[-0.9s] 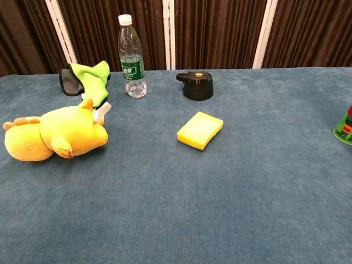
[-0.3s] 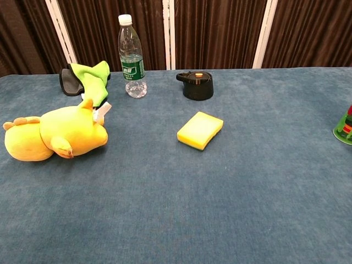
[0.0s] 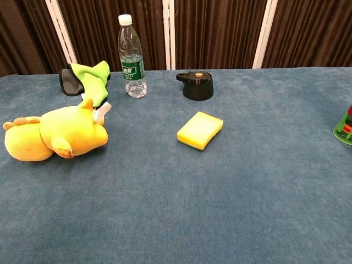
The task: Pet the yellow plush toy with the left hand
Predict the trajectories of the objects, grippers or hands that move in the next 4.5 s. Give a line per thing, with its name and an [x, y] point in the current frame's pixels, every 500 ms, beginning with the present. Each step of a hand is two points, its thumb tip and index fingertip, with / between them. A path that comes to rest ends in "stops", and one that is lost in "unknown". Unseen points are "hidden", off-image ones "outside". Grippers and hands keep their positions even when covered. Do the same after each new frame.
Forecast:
yellow plush toy: [57, 133] [57, 133] [57, 133] [57, 133] [60, 136] [66, 137] [61, 131] [58, 133] stops
left robot hand: outside outside outside [46, 94]/[69, 74] [64, 114]/[88, 97] [83, 130]/[111, 112] [74, 115]/[104, 96] [60, 118]/[86, 99] [69, 125]/[96, 106] [71, 115]/[100, 95]

